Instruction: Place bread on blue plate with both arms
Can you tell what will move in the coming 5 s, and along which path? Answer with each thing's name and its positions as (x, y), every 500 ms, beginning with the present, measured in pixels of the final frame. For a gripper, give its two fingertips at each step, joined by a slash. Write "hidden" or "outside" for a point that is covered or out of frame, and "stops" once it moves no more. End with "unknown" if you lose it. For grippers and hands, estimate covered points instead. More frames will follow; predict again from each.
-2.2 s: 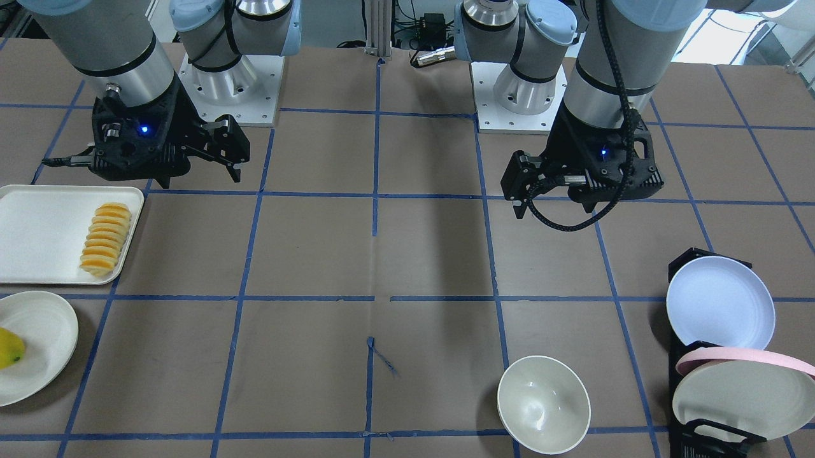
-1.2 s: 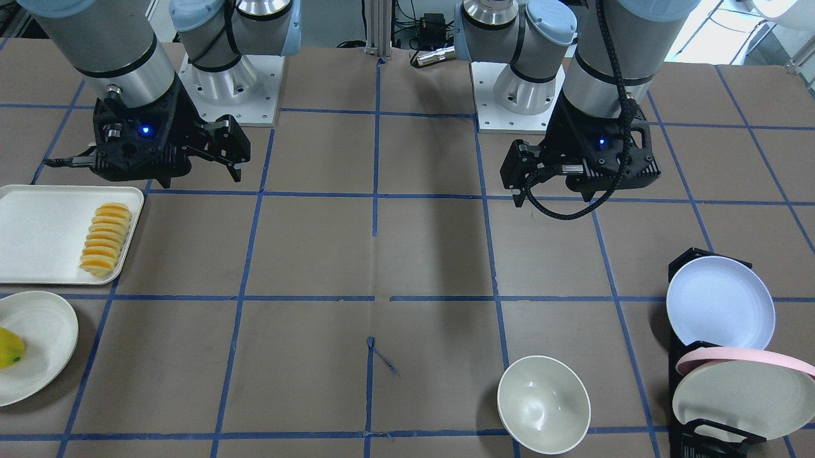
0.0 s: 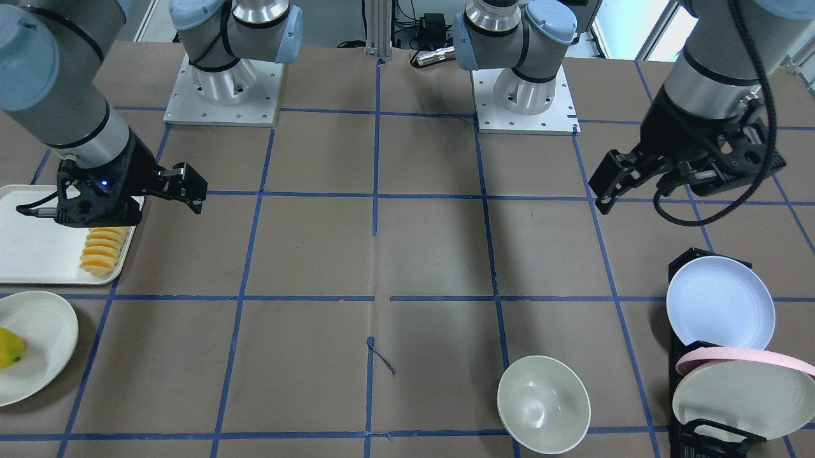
sliced yellow bread loaf: (106, 239) (106, 239) (106, 239) (106, 239) (106, 239) (106, 239) (106, 239) (106, 239) (103, 238) (95, 236) (89, 237)
blue plate: (719, 304) (719, 304) (719, 304) (719, 304) (719, 304) (719, 304) (721, 304) (723, 303) (726, 299) (729, 289) (698, 275)
robot's left gripper: (662, 193)/(607, 210) (759, 191)/(726, 222) (780, 215)/(758, 248) (776, 218)/(754, 251) (763, 228)/(746, 255) (774, 253)/(759, 280) (764, 267)/(755, 285) (752, 275)/(749, 282) (753, 273)/(753, 273) (758, 255)/(758, 255) (766, 241)/(766, 241)
robot's right gripper: (198, 209)/(141, 211) (178, 229)/(125, 229) (158, 248)/(104, 246) (132, 244)/(81, 242) (136, 244)/(88, 242) (123, 232)/(78, 231) (130, 230)/(86, 229) (128, 237)/(86, 236) (120, 240)/(97, 240) (106, 238)/(100, 238) (92, 235)/(86, 235)

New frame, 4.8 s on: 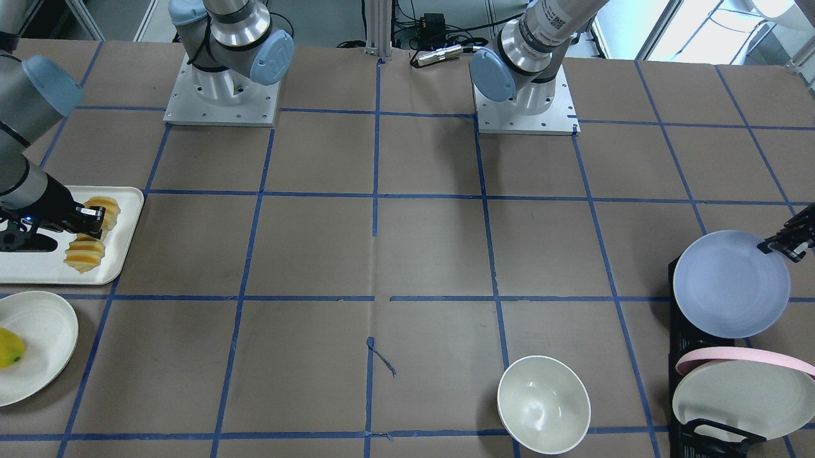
sliced yellow bread loaf: (92, 235) (86, 239) (80, 242) (84, 247) (113, 255) (146, 260) (199, 262) (257, 265) (329, 272) (380, 280) (380, 286)
blue plate: (731, 284) (664, 265) (597, 246) (514, 243) (410, 275) (386, 289) (384, 295) stops
robot's left gripper: (763, 249)/(763, 249) (760, 224)/(760, 224) (698, 205)/(698, 205) (568, 231)/(568, 231) (460, 275)/(460, 275) (433, 294)/(433, 294) (439, 301)/(426, 297) (480, 271)/(433, 263) (524, 203)/(467, 196) (556, 193)/(494, 188) (559, 190)/(497, 189)
robot's right gripper: (100, 235)/(93, 235) (83, 236)/(76, 236) (74, 238)/(67, 238) (91, 247)/(84, 247) (117, 256)/(111, 256) (153, 260)/(146, 261) (202, 265)/(196, 266) (265, 264)/(258, 265) (339, 272)/(333, 272) (388, 277)/(383, 277) (403, 280)/(374, 280)

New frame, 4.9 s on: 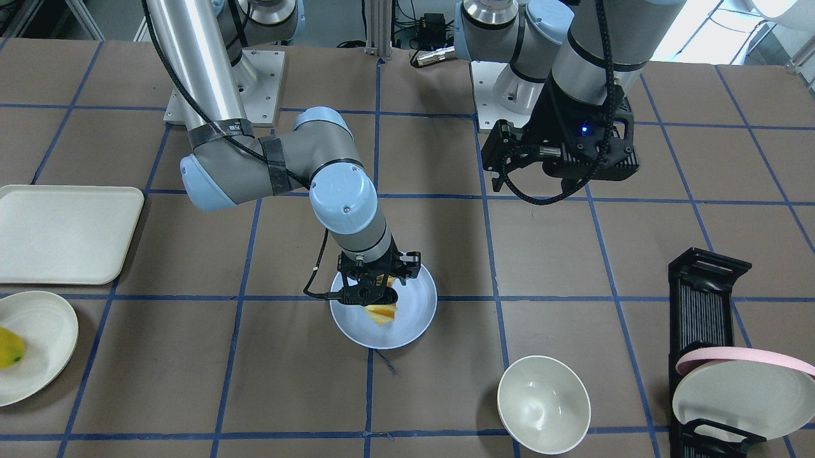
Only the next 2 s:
robot's right gripper: (399, 279)/(378, 280) (406, 288)/(360, 288) (336, 287)/(282, 288) (261, 221)/(200, 224) (250, 169)/(184, 171)

